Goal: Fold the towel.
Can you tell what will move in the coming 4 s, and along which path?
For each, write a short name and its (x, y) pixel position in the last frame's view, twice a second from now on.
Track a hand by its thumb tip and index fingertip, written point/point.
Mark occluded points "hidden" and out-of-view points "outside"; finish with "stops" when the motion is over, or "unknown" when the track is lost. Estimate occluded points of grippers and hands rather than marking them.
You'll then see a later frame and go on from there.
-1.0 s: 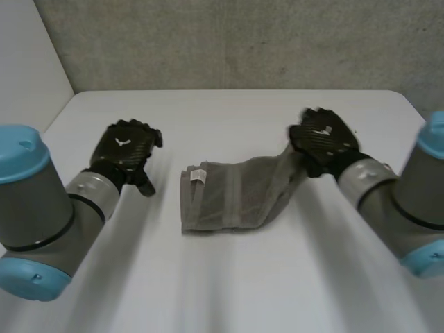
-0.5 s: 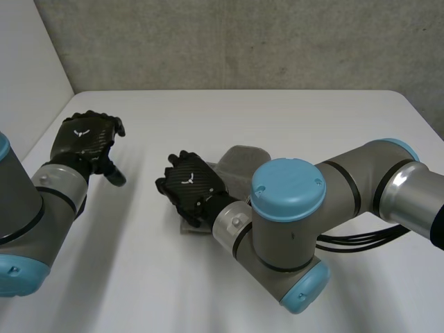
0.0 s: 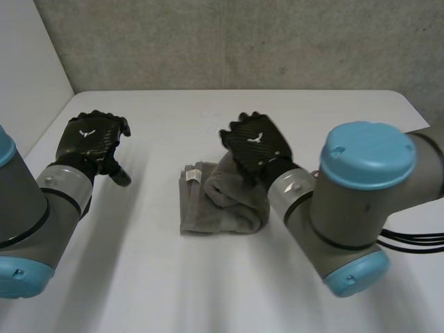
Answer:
grey towel: (225, 194) (225, 193) (225, 192) (219, 193) (201, 205) stops
left robot hand: (126, 182)/(128, 135) (127, 185)/(130, 136) (128, 187)/(131, 138) (124, 187)/(125, 138) (101, 177)/(98, 128) (101, 177)/(98, 127) (169, 189)/(187, 130) (162, 176)/(179, 113) (155, 162)/(171, 96)
right robot hand: (239, 170)/(224, 141) (228, 182)/(215, 157) (217, 191)/(206, 168) (203, 196)/(188, 173) (169, 228)/(144, 201) (180, 255)/(132, 198) (232, 212)/(215, 148) (254, 191)/(239, 125) (276, 171)/(264, 102)

